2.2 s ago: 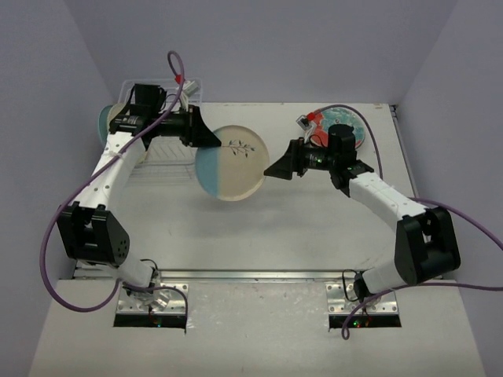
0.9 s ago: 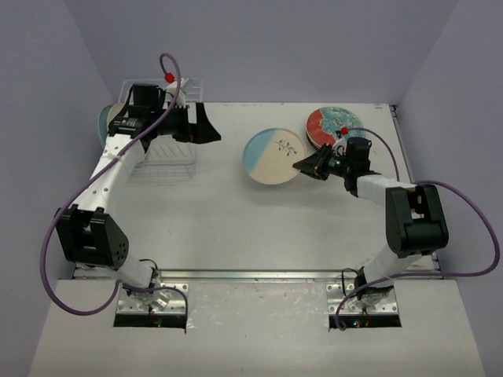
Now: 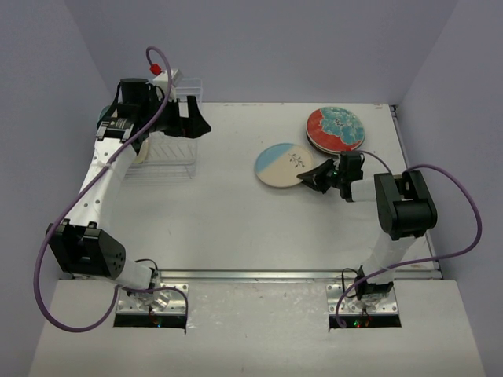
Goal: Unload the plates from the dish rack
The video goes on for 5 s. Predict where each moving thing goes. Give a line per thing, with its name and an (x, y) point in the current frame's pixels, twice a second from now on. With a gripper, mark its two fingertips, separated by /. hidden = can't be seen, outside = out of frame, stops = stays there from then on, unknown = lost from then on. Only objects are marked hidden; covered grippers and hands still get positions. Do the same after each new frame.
blue and cream plate: (284, 165) (279, 165) (261, 156) stops
robot's left gripper: (187, 123)/(210, 129) (184, 122)/(207, 127) (182, 126)/(206, 131) (164, 124)/(191, 127) (105, 102)/(134, 98) (105, 123)/(118, 122) (113, 128)/(124, 127) (113, 128)/(124, 127) (106, 117)/(118, 117) (109, 123)/(120, 122) (118, 127)/(122, 127)
robot's right gripper: (298, 177)/(299, 179) (292, 178)/(292, 180) (277, 168)/(278, 169) (279, 158)/(286, 169) (277, 167)/(288, 178) (271, 174)/(290, 174) (277, 182)/(297, 178) (278, 184)/(298, 180) (278, 184)/(298, 180) (278, 186)/(298, 182) (276, 188)/(295, 184)

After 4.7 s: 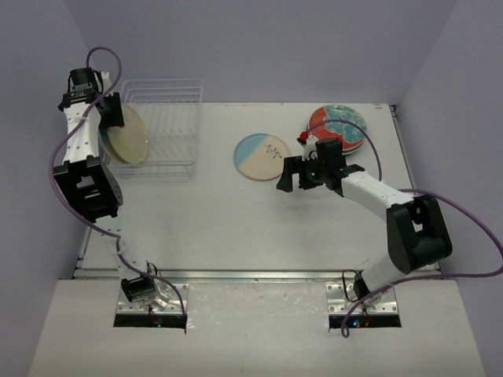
green and cream plate: (127, 134) (130, 133) (120, 112) (173, 89) (226, 148) (240, 167) (261, 165) (278, 159) (269, 153) (266, 156) (263, 156)
robot's left gripper: (112, 126)/(122, 125) (120, 127)/(122, 127) (108, 106)/(111, 106) (144, 79)/(146, 80) (216, 138)/(217, 138) (229, 150)/(230, 151) (201, 124)/(217, 132) (185, 118)/(205, 125) (181, 120)/(202, 126) (179, 123)/(200, 129) (176, 124)/(198, 131)
robot's right gripper: (278, 186)/(298, 183) (273, 188)/(292, 185) (272, 185)/(291, 183) (270, 171)/(286, 167) (266, 169)/(275, 161) (265, 168)/(265, 168) (299, 169)/(300, 171) (296, 166)/(296, 167) (281, 158)/(284, 161) (281, 160)/(293, 169) (274, 159)/(289, 166)

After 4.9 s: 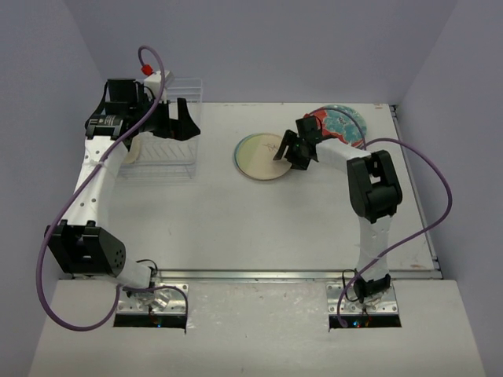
blue and cream plate: (119, 134) (119, 134) (119, 134) (119, 134) (119, 134) (122, 134) (123, 134) (118, 122) (129, 96) (196, 135) (224, 165)
robot's left gripper: (177, 125)/(199, 131) (174, 125)/(197, 132) (151, 119)/(179, 123) (95, 108)/(124, 107) (90, 126)/(115, 124) (109, 126)/(120, 125) (114, 127)/(116, 127) (112, 118)/(115, 118) (110, 74)/(112, 74) (192, 130)/(193, 130) (215, 148)/(216, 149)
robot's right gripper: (275, 159)/(290, 166) (270, 158)/(286, 165) (269, 162)/(288, 168) (281, 173)/(305, 172) (279, 180)/(302, 174) (278, 180)/(301, 175) (278, 181)/(300, 175) (279, 180)/(301, 174) (272, 177)/(293, 170) (257, 177)/(267, 167) (253, 174)/(256, 173)

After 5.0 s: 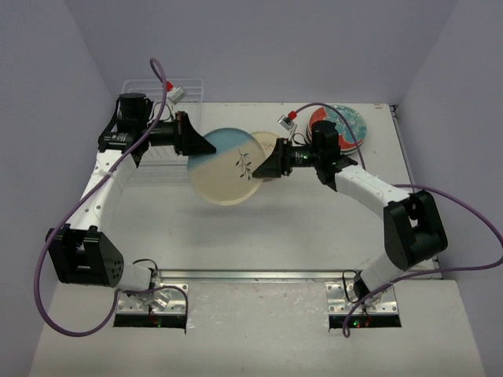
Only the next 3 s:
blue and cream plate: (226, 167) (233, 159) (270, 152) (266, 150) (262, 151) stops
robot's left gripper: (215, 148)/(216, 149) (207, 140)/(218, 144) (187, 127)/(208, 130) (181, 125)/(202, 127) (180, 126)/(202, 128) (167, 121)/(192, 123) (150, 138)/(179, 144)
robot's right gripper: (253, 174)/(256, 173) (258, 171)/(258, 172) (287, 165)/(287, 166) (284, 165)/(285, 166) (273, 158)/(280, 168) (280, 154)/(299, 166) (299, 167)/(322, 165)

